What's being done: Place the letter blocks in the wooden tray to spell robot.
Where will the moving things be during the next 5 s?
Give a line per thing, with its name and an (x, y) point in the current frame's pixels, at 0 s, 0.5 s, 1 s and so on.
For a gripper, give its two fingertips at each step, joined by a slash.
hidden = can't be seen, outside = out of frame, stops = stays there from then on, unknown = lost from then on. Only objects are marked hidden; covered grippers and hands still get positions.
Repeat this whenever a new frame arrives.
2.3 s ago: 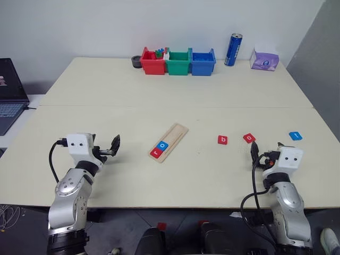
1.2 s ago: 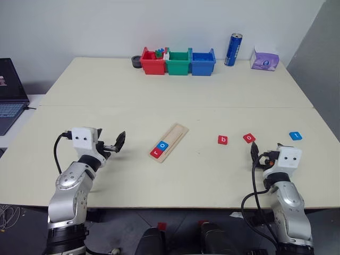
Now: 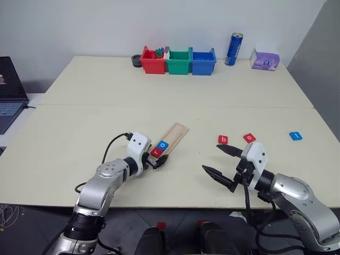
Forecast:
wooden tray: (169, 142) (170, 142) (170, 142) (171, 143) (172, 143) (173, 143) (173, 143) (173, 143) (173, 143) (173, 143) (181, 149)
red letter r block: (156, 153) (157, 152) (158, 153) (159, 153) (158, 153) (158, 153) (159, 153) (159, 153) (159, 153) (159, 153) (166, 156)
blue letter o block: (163, 146) (163, 146) (164, 146) (165, 146) (165, 146) (165, 147) (166, 147) (166, 147) (166, 147) (166, 147) (173, 151)
left gripper: (150, 143)/(168, 155) (154, 142)/(172, 153) (156, 143)/(174, 154) (157, 144)/(169, 153) (156, 145)/(167, 152) (155, 143)/(169, 153) (157, 144)/(172, 156) (158, 145)/(173, 158) (157, 145)/(172, 158) (156, 146)/(171, 157) (165, 149)/(175, 162)
right gripper: (202, 165)/(216, 146) (202, 168)/(216, 147) (202, 170)/(216, 149) (202, 171)/(215, 150) (201, 173)/(214, 151) (200, 174)/(213, 152) (200, 175)/(213, 153) (200, 178)/(213, 156) (200, 179)/(213, 157) (199, 181)/(212, 159) (207, 184)/(220, 162)

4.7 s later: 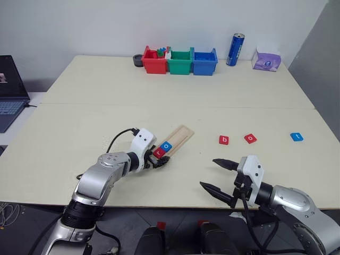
wooden tray: (173, 143) (186, 153) (199, 163) (209, 171) stops
red letter r block: (159, 153) (170, 158) (180, 162) (188, 166) stops
blue letter o block: (166, 147) (178, 154) (189, 161) (199, 167) stops
red letter b block: (223, 140) (223, 140) (223, 140) (223, 140) (223, 140) (223, 140) (223, 140) (232, 151) (248, 171) (251, 174) (250, 173)
left gripper: (157, 146)/(170, 157) (170, 150)/(178, 165) (183, 155)/(186, 173) (194, 158)/(192, 178) (194, 158)/(193, 181) (184, 159)/(185, 182) (181, 161)/(184, 185) (179, 161)/(183, 184) (177, 157)/(183, 181) stops
right gripper: (199, 182)/(212, 160) (212, 185)/(225, 164) (225, 189)/(239, 167) (236, 192)/(250, 170) (233, 185)/(247, 164) (221, 153)/(234, 137) (216, 147)/(227, 133) (226, 157)/(234, 145) (245, 176)/(250, 166) (248, 179)/(252, 168) (253, 180)/(260, 157)

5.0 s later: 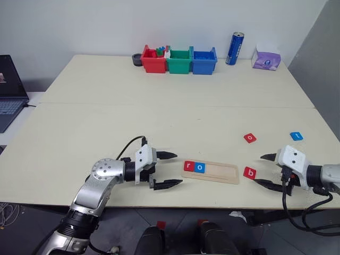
red letter b block: (250, 173) (249, 172) (250, 169) (225, 169) (210, 169) (210, 168) (210, 169) (210, 169) (210, 168) stops
left gripper: (177, 156)/(183, 181) (178, 158)/(183, 183) (177, 158)/(182, 183) (171, 155)/(176, 179) stops
right gripper: (253, 180)/(260, 157) (242, 181)/(256, 164) (246, 173)/(252, 164) (224, 175)/(226, 163) (208, 175)/(210, 163) (209, 174)/(211, 162) (208, 179)/(210, 159) (214, 177)/(219, 155) (213, 176)/(217, 163) (212, 173)/(214, 168) (221, 155)/(227, 149)

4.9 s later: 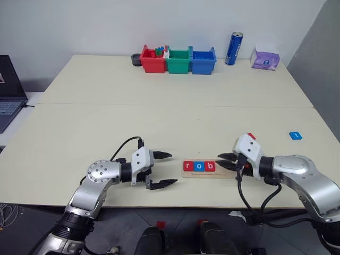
red letter o block: (249, 138) (249, 138) (249, 142) (252, 165) (252, 169) (252, 169) (252, 169) (250, 169) (248, 169) (247, 167) (231, 166)
right gripper: (215, 161)/(218, 156) (238, 138)/(254, 130) (243, 144)/(254, 138) (247, 165)/(258, 164) (240, 167)/(262, 163) (245, 169)/(259, 155) (245, 175)/(249, 163) (242, 173)/(246, 161) (243, 176)/(248, 162) (244, 174)/(250, 161) (229, 171)/(233, 160)

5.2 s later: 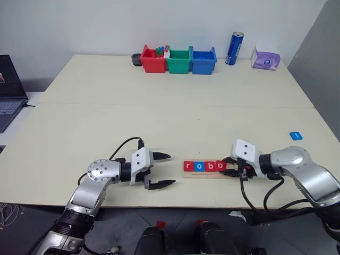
right gripper: (219, 172)/(222, 160) (220, 171)/(223, 159) (222, 173)/(223, 157) (221, 175)/(221, 155) (223, 173)/(222, 154) (228, 170)/(228, 165) (224, 167)/(225, 165) (233, 154)/(239, 147) (256, 140)/(270, 132) (282, 130)/(303, 127) (290, 133)/(301, 132)

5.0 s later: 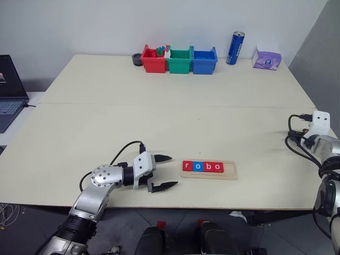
blue letter t block: hidden hidden hidden (247, 168) (247, 168) (246, 168) (237, 168) (231, 167) (229, 167) stops
right gripper: (290, 133)/(301, 132) (261, 154)/(273, 152) (246, 151)/(264, 150) (242, 150)/(263, 145) (240, 180)/(248, 160) (242, 177)/(246, 160) (236, 174)/(238, 162) (230, 173)/(231, 162) (229, 172)/(229, 161) (228, 173)/(228, 158) (227, 175)/(226, 155)

